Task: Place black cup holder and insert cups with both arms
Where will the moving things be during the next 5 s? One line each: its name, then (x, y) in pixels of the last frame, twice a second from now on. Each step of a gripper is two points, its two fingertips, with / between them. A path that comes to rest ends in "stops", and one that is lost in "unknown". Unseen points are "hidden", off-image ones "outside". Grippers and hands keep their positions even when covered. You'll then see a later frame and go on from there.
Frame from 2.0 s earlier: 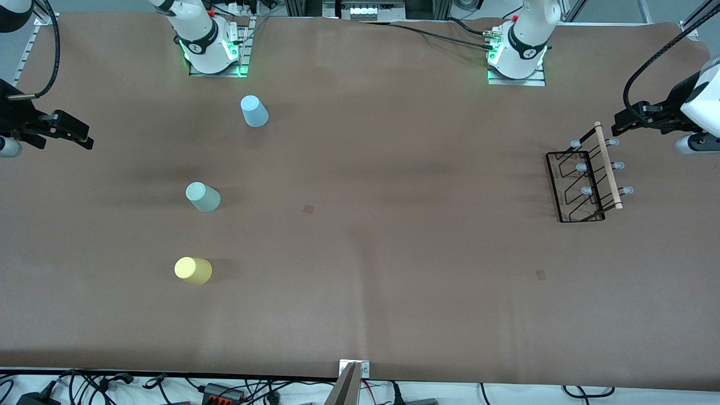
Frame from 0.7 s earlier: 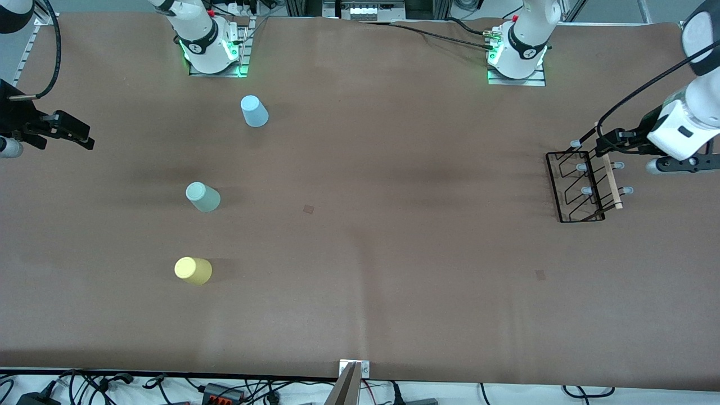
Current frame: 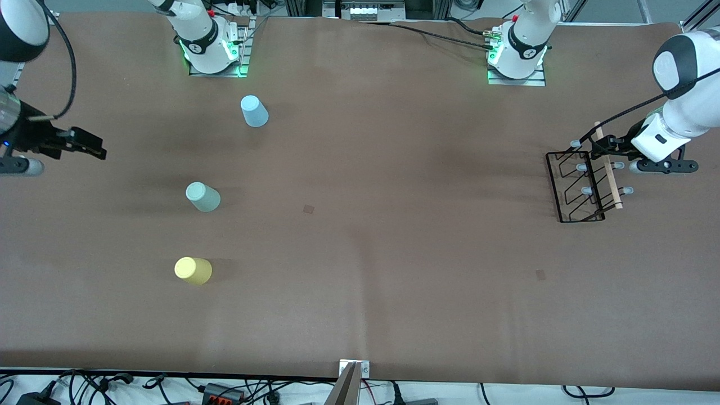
black wire cup holder with wooden handle: (586, 177) (586, 177) (586, 176) (589, 175) (590, 174) (580, 170) (537, 166) (486, 164) (438, 162) (408, 162) (381, 161)
robot's left gripper: (594, 157)/(628, 158) (589, 158)/(620, 159) (591, 160)/(608, 161) (604, 159)/(609, 159) (604, 158)/(609, 159) (594, 154)/(600, 155) (552, 150)/(558, 152) (493, 150)/(499, 151) (438, 149)/(444, 150) (390, 140)/(396, 140) (372, 144)/(378, 144)
robot's right gripper: (62, 156)/(103, 157) (87, 174)/(126, 173) (100, 183)/(139, 181) (104, 183)/(142, 182) (124, 190)/(160, 187) (145, 197)/(180, 192) (162, 198)/(195, 193) (175, 200)/(206, 196) (180, 195)/(210, 193) stops

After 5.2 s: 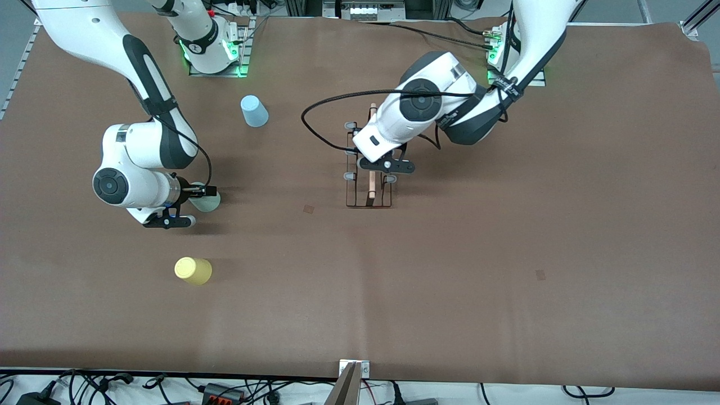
pale green cup: (202, 197) (202, 198) (197, 207) (188, 210) (195, 210) (207, 203) (239, 184) (270, 168) hidden hidden (346, 131)
robot's left gripper: (368, 143)/(374, 144) (364, 145)/(369, 146) (363, 147)/(368, 147) (362, 147)/(367, 148) (357, 147)/(370, 148) (378, 151)/(392, 152) (425, 152)/(440, 154) (477, 153)/(500, 156) (544, 154)/(569, 157) (591, 144)/(635, 145) (599, 141)/(646, 141)
robot's right gripper: (182, 193)/(211, 193) (187, 194)/(207, 194) (181, 202)/(202, 202) (166, 206)/(190, 205) (176, 205)/(200, 203) (184, 200)/(208, 197) (222, 182)/(246, 177) (273, 155)/(296, 148) (306, 133)/(327, 124) (316, 134)/(337, 124) (324, 134)/(345, 124)

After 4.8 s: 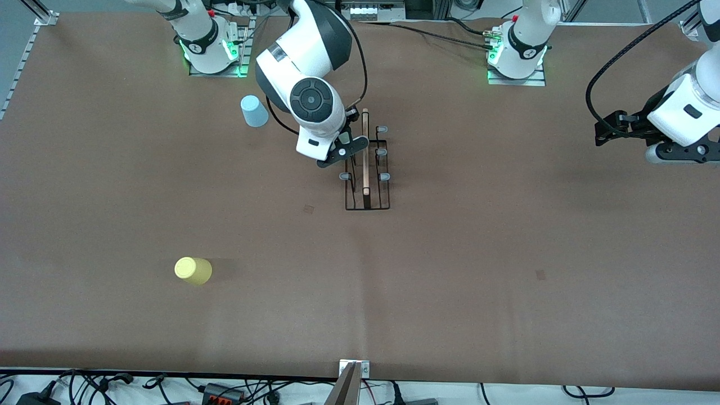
robot's right gripper: (323, 135)/(344, 125) (325, 133)/(346, 123) (327, 132)/(347, 121) (329, 132)/(349, 122) (331, 135)/(351, 125) (331, 138)/(351, 129) (329, 139)/(355, 127) (327, 141)/(357, 128) (296, 151)/(331, 142) (218, 193)/(256, 195) (172, 236)/(206, 245)

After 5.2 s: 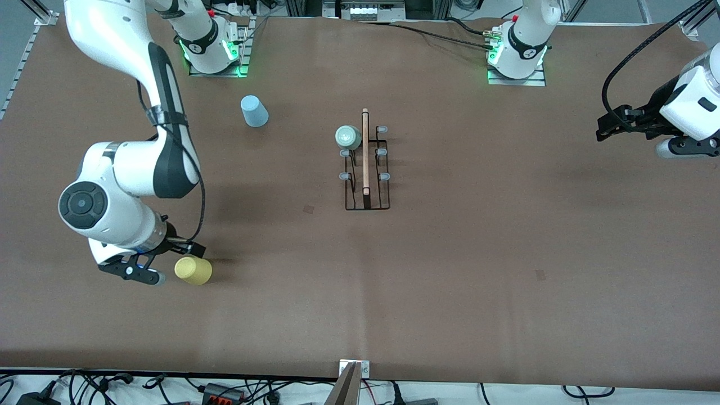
yellow cup: (192, 270) (192, 270) (192, 270) (192, 270) (192, 270) (194, 267) (198, 262) (224, 245) (271, 217) (318, 189) (339, 182)
robot's right gripper: (164, 243)/(197, 253) (155, 262)/(188, 268) (163, 268)/(195, 271) (166, 268)/(198, 270) (169, 268)/(200, 269) (174, 270)/(199, 270) (180, 267)/(202, 267) (189, 249)/(213, 246) (262, 212)/(287, 208) (310, 183)/(335, 181) (326, 182)/(350, 179)

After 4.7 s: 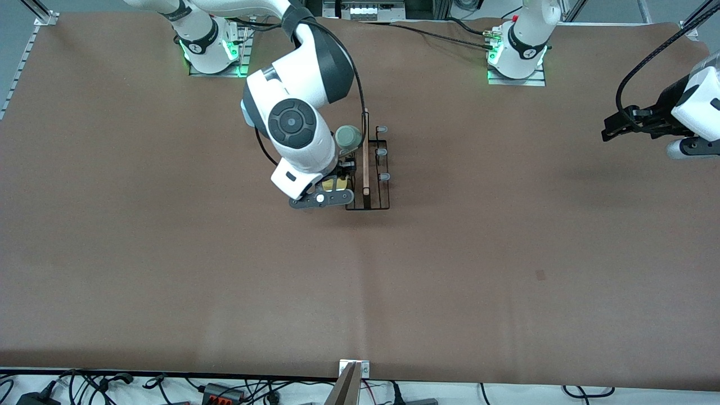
yellow cup: (333, 180) (342, 183) (346, 183) (348, 182) (349, 180) (350, 179) (350, 179) hidden hidden hidden hidden
robot's right gripper: (316, 180)/(341, 177) (326, 184)/(350, 182) (330, 186)/(353, 183) (332, 185)/(355, 182) (336, 177)/(359, 175) (333, 177)/(356, 175) (333, 176)/(356, 175) (335, 166)/(358, 164) (340, 163)/(363, 161) (335, 171)/(359, 169) (337, 176)/(361, 174)

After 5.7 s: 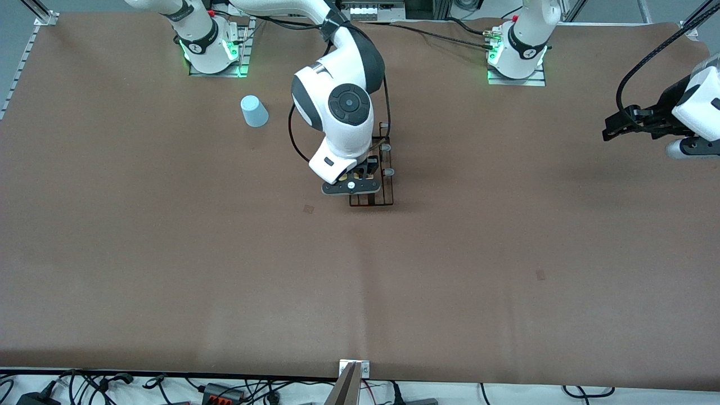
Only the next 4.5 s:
robot's right gripper: (335, 179)/(358, 177) (335, 180)/(358, 179) (332, 181)/(360, 179) (323, 183)/(358, 182) (287, 186)/(326, 189) (247, 190)/(287, 194) (196, 206)/(236, 215) (121, 218)/(161, 225) (81, 212)/(121, 219) (45, 197)/(86, 201)

